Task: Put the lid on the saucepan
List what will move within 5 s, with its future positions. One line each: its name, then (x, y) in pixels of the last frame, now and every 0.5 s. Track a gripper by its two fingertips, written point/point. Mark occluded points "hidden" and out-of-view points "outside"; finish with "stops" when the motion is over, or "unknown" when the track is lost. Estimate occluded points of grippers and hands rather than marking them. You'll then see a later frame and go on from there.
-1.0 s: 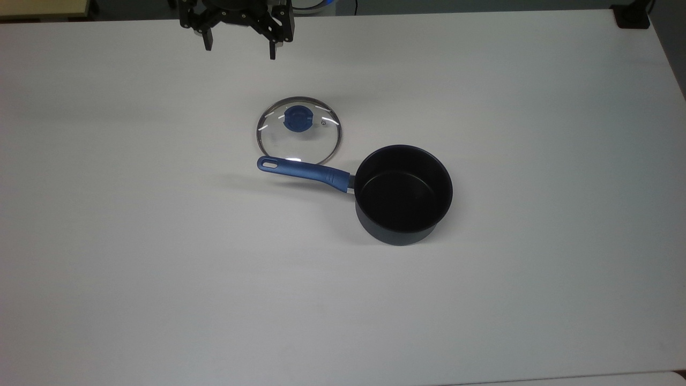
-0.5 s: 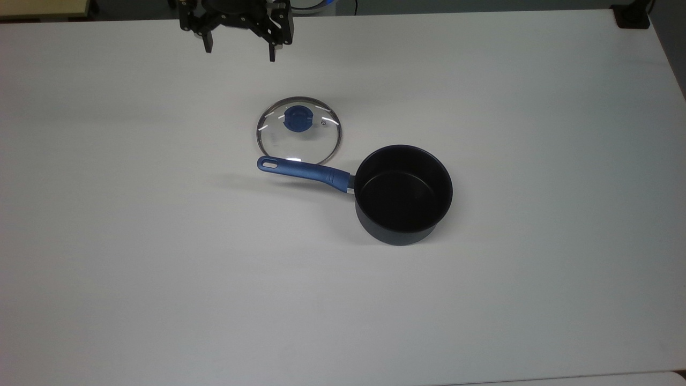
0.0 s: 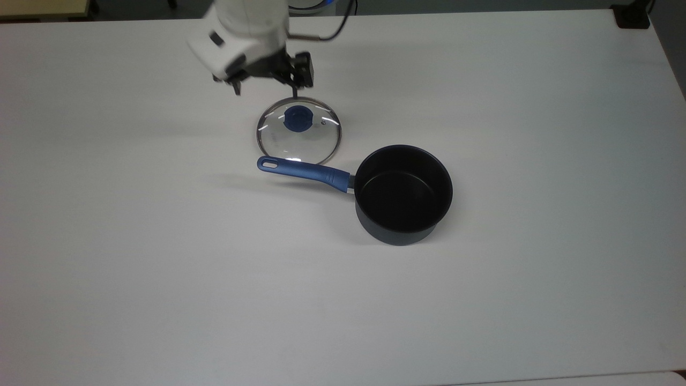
glass lid with blue knob: (299, 131) (299, 131) (299, 130) (300, 128) (295, 107) (331, 125) (376, 162) (391, 165) (400, 180) (407, 186) (406, 187)
gripper: (242, 88)/(293, 92) (268, 116)/(311, 116) (279, 119)/(319, 118) (287, 120)/(315, 119) (278, 91)/(309, 92) (316, 111)/(350, 115) (363, 148)/(395, 154) (376, 148)/(409, 157) (386, 165)/(417, 175) (394, 171)/(425, 182) (390, 167)/(437, 182)

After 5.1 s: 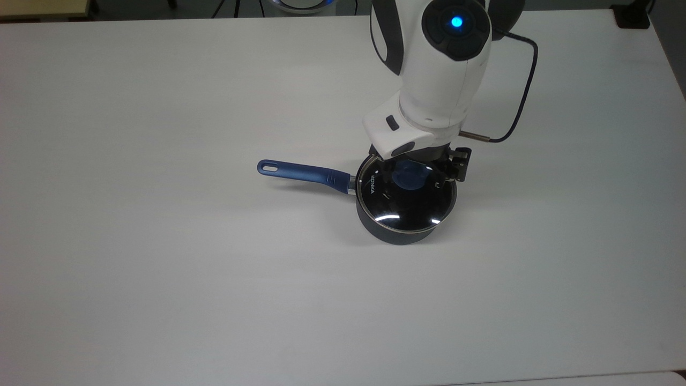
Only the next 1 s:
gripper: (390, 166)/(440, 181) (354, 113)/(410, 119) (269, 63)/(324, 70)

